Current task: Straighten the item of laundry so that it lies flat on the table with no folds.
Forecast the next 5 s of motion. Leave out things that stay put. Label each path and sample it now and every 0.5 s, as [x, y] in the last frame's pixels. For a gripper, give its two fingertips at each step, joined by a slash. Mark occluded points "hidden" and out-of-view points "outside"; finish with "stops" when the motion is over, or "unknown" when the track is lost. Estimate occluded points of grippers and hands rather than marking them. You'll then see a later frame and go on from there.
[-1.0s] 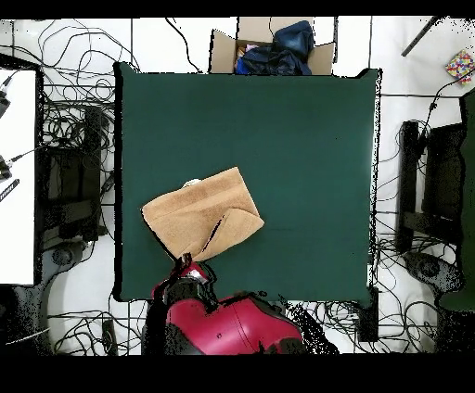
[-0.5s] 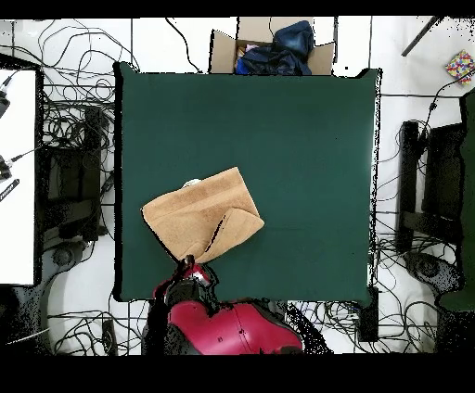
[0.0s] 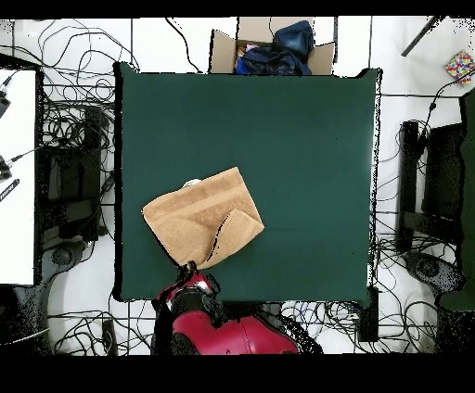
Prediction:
tan towel: [202, 218] [202, 223] [202, 234] [202, 237] stops
gripper: [185, 267]/[185, 267] [188, 283]/[188, 283] [187, 303]/[187, 303] [187, 307]/[187, 307] [190, 308]/[190, 308] [191, 308]/[191, 308] [190, 305]/[190, 305] [190, 304]/[190, 304] [189, 302]/[189, 302] [184, 305]/[195, 298] [184, 305]/[195, 298]

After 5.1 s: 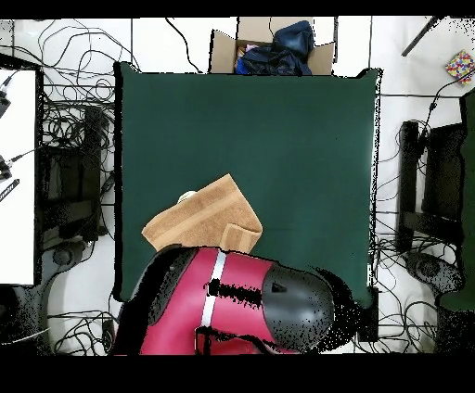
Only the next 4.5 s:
gripper: [184, 305]/[195, 298] [190, 309]/[201, 302] [192, 310]/[203, 303] [191, 303]/[202, 295] [193, 293]/[205, 285] [202, 288]/[213, 282] [212, 288]/[223, 282] [217, 280]/[229, 274] [218, 277]/[229, 271] [217, 268]/[229, 262]

